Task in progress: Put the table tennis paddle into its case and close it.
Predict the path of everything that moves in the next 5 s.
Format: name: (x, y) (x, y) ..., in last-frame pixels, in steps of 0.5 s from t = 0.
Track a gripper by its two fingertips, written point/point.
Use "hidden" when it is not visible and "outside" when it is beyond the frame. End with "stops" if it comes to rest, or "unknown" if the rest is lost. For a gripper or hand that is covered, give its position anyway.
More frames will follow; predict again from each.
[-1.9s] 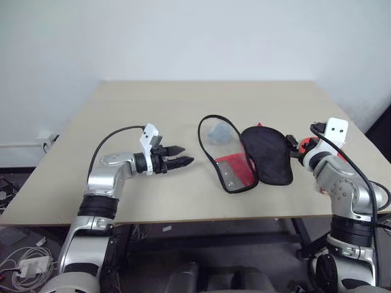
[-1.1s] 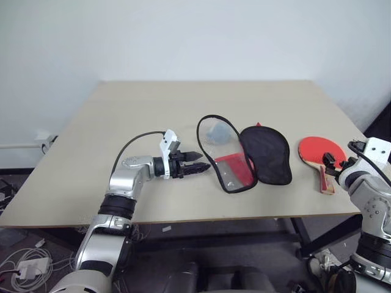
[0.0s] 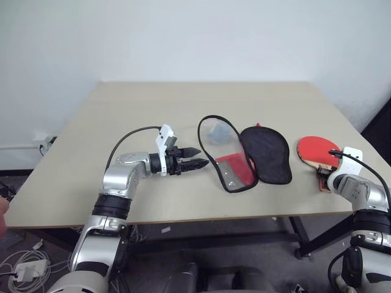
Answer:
red table tennis paddle: (320, 157) (308, 127) (272, 136) (266, 144) (268, 145) (267, 146) (270, 147) (272, 148) stops
red and black paddle case: (246, 154) (246, 154) (246, 154) (248, 152) (248, 152) (248, 153) (250, 153) (258, 151) (267, 150) (274, 148) (275, 153)
blue and white plush keychain: (221, 133) (221, 133) (221, 133) (221, 133) (221, 133) (221, 133) (224, 133) (226, 132) stops
left gripper: (202, 151)/(210, 161) (203, 147)/(211, 158) (204, 148)/(213, 158) (206, 149)/(214, 159) (206, 150)/(214, 159) (205, 150)/(214, 159) (190, 152)/(198, 163) (212, 150)/(221, 159) (243, 146)/(255, 153) (269, 143)/(282, 147) (279, 146)/(291, 149)
right gripper: (320, 170)/(328, 171) (307, 146)/(316, 146) (272, 153)/(281, 153) (267, 159)/(275, 159) (269, 159)/(277, 159) (259, 160)/(278, 160) (271, 129)/(295, 131) (285, 114)/(310, 119) (299, 105)/(323, 114) (312, 97)/(335, 109) (320, 96)/(343, 110)

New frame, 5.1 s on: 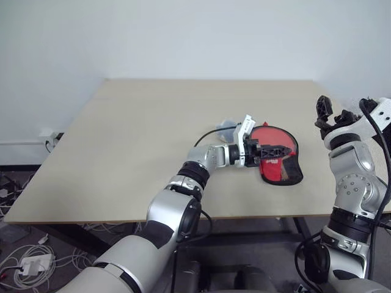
red table tennis paddle: (274, 148) (269, 147) (268, 147) (266, 147) (270, 148) (271, 148) (273, 150) (271, 151) (257, 164) (250, 173) (242, 182)
red and black paddle case: (276, 154) (270, 153) (269, 153) (268, 153) (271, 154) (272, 154) (274, 156) (272, 158) (259, 172) (252, 182) (246, 192)
blue and white plush keychain: (228, 131) (225, 131) (224, 131) (223, 132) (226, 132) (227, 133) (229, 134) (229, 134) (225, 138) (212, 150) (199, 163)
left gripper: (281, 147)/(293, 150) (240, 151)/(249, 159) (229, 145)/(237, 155) (218, 142)/(226, 153) (218, 142)/(226, 154) (219, 142)/(227, 154) (220, 142)/(229, 153) (216, 142)/(224, 153) stops
right gripper: (322, 96)/(345, 110) (265, 151)/(285, 153) (251, 160)/(272, 158) (239, 167)/(260, 163) (245, 172)/(265, 167) (255, 172)/(266, 169) (259, 173)/(266, 171) (258, 172)/(266, 169) (248, 189)/(255, 184) (241, 202)/(251, 197) (235, 216)/(246, 210)

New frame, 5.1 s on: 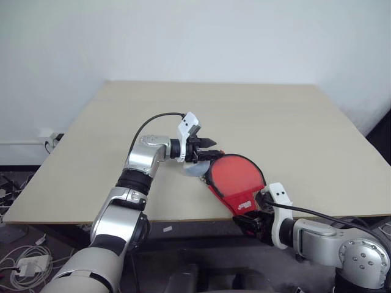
blue and white plush keychain: (197, 165) (197, 165) (199, 164) (198, 167) (200, 165) (201, 153) (205, 143) (220, 142) (234, 146) (232, 159) (231, 160)
left gripper: (217, 143)/(225, 154) (212, 132)/(221, 143) (193, 137)/(202, 147) (196, 157)/(204, 166) (199, 158)/(206, 165) (199, 149)/(204, 151) (203, 140)/(207, 141) (218, 139)/(223, 140) (232, 139)/(238, 142) (226, 134)/(238, 143) (208, 139)/(216, 147)
right gripper: (233, 219)/(246, 212) (238, 161)/(253, 155) (222, 172)/(241, 164) (224, 172)/(241, 159) (224, 173)/(238, 160) (223, 175)/(235, 161) (224, 177)/(235, 162) (224, 178)/(235, 163) (224, 178)/(235, 164) (227, 179)/(238, 164) (245, 179)/(259, 162)

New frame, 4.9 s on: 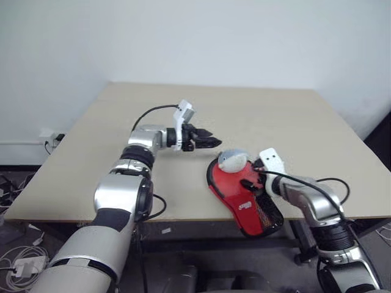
red table tennis paddle: (240, 185) (240, 185) (241, 184) (241, 184) (241, 184) (244, 184) (249, 185) (253, 186) (256, 188) (257, 190) (252, 192)
red and black paddle case: (243, 195) (244, 194) (245, 194) (245, 193) (245, 193) (247, 194) (252, 195) (257, 197) (259, 199) (259, 200) (253, 203)
blue and white plush keychain: (233, 161) (231, 159) (231, 159) (232, 160) (236, 155) (252, 157) (280, 168) (300, 195) (310, 234) (313, 265) (288, 262)
left gripper: (213, 134)/(222, 142) (218, 152)/(226, 163) (230, 170)/(238, 183) (235, 176)/(243, 190) (234, 175)/(242, 189) (234, 174)/(242, 189) (235, 174)/(244, 189) (236, 174)/(245, 189) stops
right gripper: (240, 181)/(252, 165) (239, 171)/(255, 158) (231, 161)/(250, 153) (224, 162)/(244, 154) (234, 158)/(243, 154) (252, 160)/(256, 157) (282, 172)/(285, 169) (303, 200)/(305, 195) (315, 240)/(319, 232) (320, 272)/(324, 263) (295, 268)/(299, 260)

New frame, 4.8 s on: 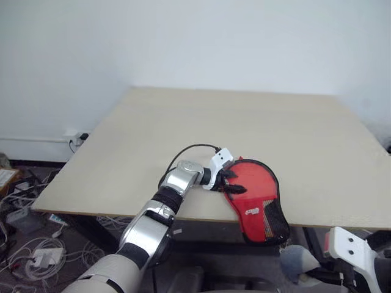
red table tennis paddle: (254, 191) (249, 193) (247, 194) (245, 195) (244, 195) (241, 195) (233, 193) (228, 191) (225, 191) (233, 168) (251, 146)
red and black paddle case: (255, 202) (251, 204) (247, 205) (245, 205) (244, 206) (241, 206) (234, 204) (229, 202) (227, 201) (234, 177) (250, 154)
blue and white plush keychain: (300, 265) (270, 257) (253, 259) (249, 273) (245, 285) hidden (233, 270) (234, 278) (232, 273) (232, 250) (246, 221)
left gripper: (238, 176)/(247, 190) (238, 175)/(247, 189) (238, 174)/(248, 188) (239, 173)/(248, 187) (239, 172)/(249, 187) (237, 173)/(246, 187) (227, 169)/(235, 181) (220, 164)/(226, 175) (214, 168)/(220, 179) (209, 176)/(215, 187) (208, 183)/(214, 192)
right gripper: (306, 273)/(311, 264) (277, 262)/(282, 253) (260, 255)/(266, 243) (254, 252)/(262, 232) (250, 232)/(260, 209) (255, 187)/(267, 178) (254, 181)/(264, 177) (247, 180)/(255, 177) (244, 178)/(249, 175) (254, 155)/(258, 152) (271, 131)/(274, 128)

